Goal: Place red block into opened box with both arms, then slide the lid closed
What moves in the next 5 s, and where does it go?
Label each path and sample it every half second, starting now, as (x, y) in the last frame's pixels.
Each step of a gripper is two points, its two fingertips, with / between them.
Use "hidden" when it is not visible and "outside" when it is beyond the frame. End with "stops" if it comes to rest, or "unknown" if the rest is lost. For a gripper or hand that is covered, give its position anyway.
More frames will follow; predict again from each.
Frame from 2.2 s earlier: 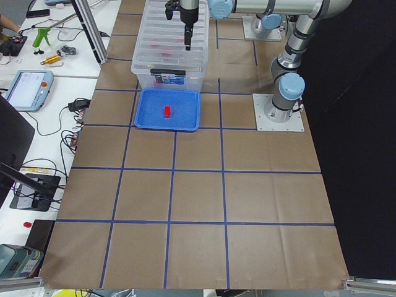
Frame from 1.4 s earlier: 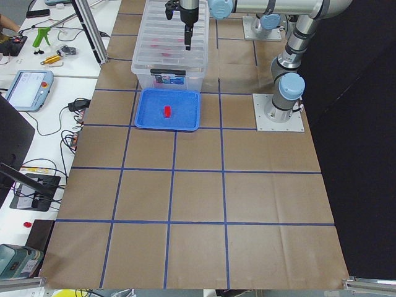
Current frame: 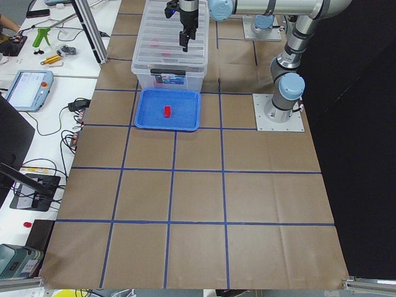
red block: (167, 111) (167, 111) (167, 111) (167, 111) (167, 111) (167, 111) (167, 111) (167, 111) (167, 111) (167, 103) (166, 93)
translucent ribbed box lid: (174, 30) (175, 22) (176, 15) (177, 10) stops
robot's left gripper: (186, 52)/(193, 41) (179, 56)/(194, 48) (176, 59)/(193, 56) (171, 66)/(190, 64) (165, 77)/(183, 76) (160, 93)/(177, 92) (159, 103)/(175, 102) (162, 108)/(177, 106) (163, 110)/(175, 108) (164, 108)/(170, 107) (164, 93)/(171, 93)
robot's right gripper: (186, 3)/outside (188, 0)/outside outside outside outside outside outside outside outside stops

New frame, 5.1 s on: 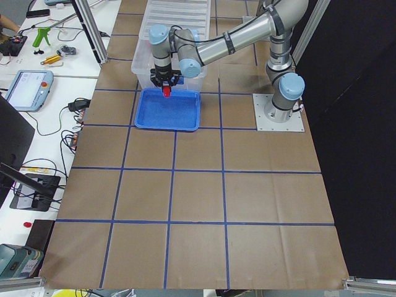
red block: (166, 92) (172, 78) (177, 63) (179, 63) (178, 69) hidden hidden hidden hidden hidden hidden
robot's left gripper: (165, 89)/(171, 89) (169, 69)/(176, 69) (176, 58)/(182, 58) (176, 63)/(182, 62) (177, 71)/(182, 71) (176, 74)/(182, 74) (171, 71)/(184, 69) (176, 57)/(191, 54) (184, 49)/(199, 42) (186, 47)/(195, 36) (187, 47)/(189, 36)

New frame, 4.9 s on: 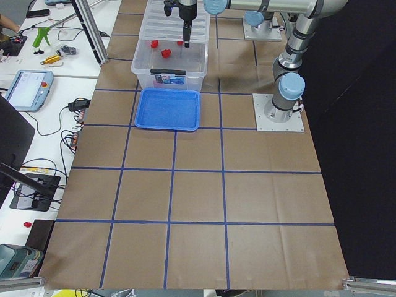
translucent ribbed box lid: (177, 10) (177, 10) (176, 13) (175, 16) (175, 19) (175, 23) (174, 27) (174, 29) stops

